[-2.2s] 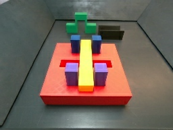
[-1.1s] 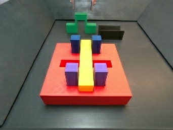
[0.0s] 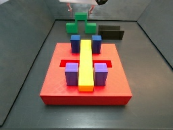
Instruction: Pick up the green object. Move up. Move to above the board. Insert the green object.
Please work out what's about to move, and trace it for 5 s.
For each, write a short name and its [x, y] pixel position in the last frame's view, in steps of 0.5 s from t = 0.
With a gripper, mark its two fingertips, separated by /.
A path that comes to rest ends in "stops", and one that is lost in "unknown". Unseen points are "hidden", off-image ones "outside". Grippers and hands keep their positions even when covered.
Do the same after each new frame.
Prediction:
gripper: [88, 18]/[72, 17] [87, 20]/[72, 18] [83, 19]/[76, 18] [83, 19]/[76, 19] [84, 20]/[77, 20] [84, 21]/[76, 20] [84, 7]/[76, 7] outside outside outside outside

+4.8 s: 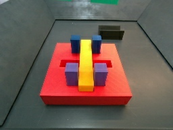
green arch block: hidden [81, 1] [83, 10] [84, 19] [88, 26] [94, 30] [97, 28] [99, 29] [95, 31] [91, 32] [86, 36]
gripper: outside outside outside [90, 3]/[71, 1] [101, 18]/[84, 17] [101, 21]/[85, 22] [105, 19]/[89, 20] [104, 21]/[88, 22] [102, 20]/[87, 20] [99, 24]/[84, 23] [92, 32]/[78, 32]

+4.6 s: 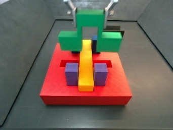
green arch block: [90, 33] [85, 37] [80, 41] [81, 43] [84, 43] [83, 48] [84, 49] [84, 50] [84, 50] [84, 50] [85, 53]
gripper: [97, 26]/[82, 25] [91, 34]/[77, 34] [86, 36]/[72, 36] [87, 36]/[73, 36] [90, 37]/[77, 37] [89, 42]/[76, 43] [89, 45]/[76, 45] [90, 45]/[76, 45] [90, 45]/[77, 45] [90, 45]/[77, 45] [92, 49]/[79, 49]

